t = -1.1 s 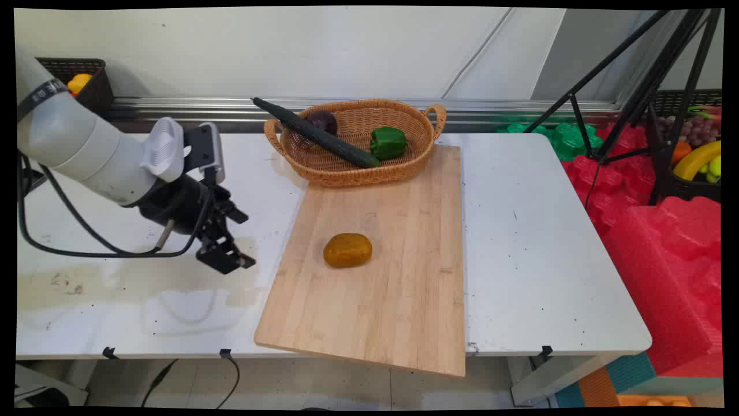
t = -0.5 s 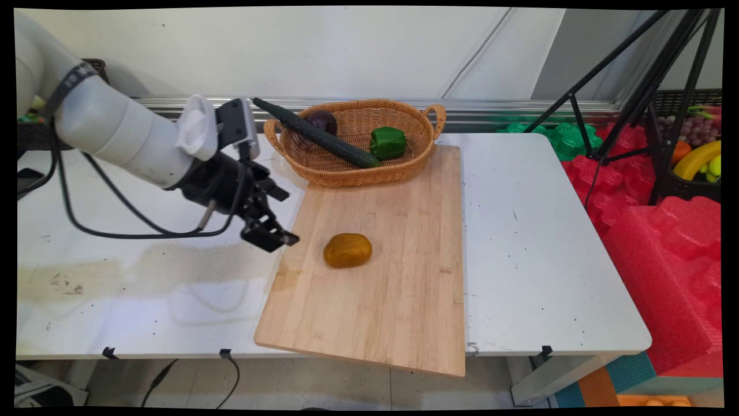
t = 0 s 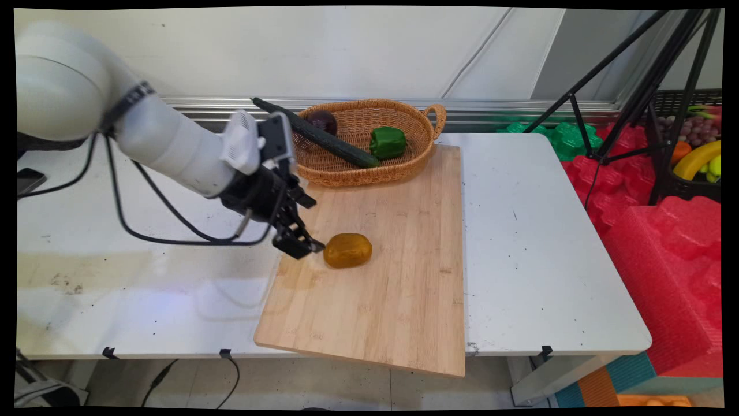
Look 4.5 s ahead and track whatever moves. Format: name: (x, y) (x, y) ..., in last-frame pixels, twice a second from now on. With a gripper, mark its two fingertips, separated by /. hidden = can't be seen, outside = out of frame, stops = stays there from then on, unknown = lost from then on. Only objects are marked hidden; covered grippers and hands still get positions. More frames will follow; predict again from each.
yellow-brown potato: (348, 250) (349, 246) (350, 243) (352, 238) (363, 204) (379, 133) (373, 99) (361, 78) (355, 100) (353, 116)
black robot gripper: (322, 246)/(314, 203) (334, 248)/(326, 211) (345, 249)/(338, 218) (356, 249)/(350, 223) (368, 217)/(359, 189) (385, 145)/(371, 120) (380, 107)/(364, 88) (370, 82)/(352, 69) (366, 105)/(347, 91) (366, 118)/(345, 105)

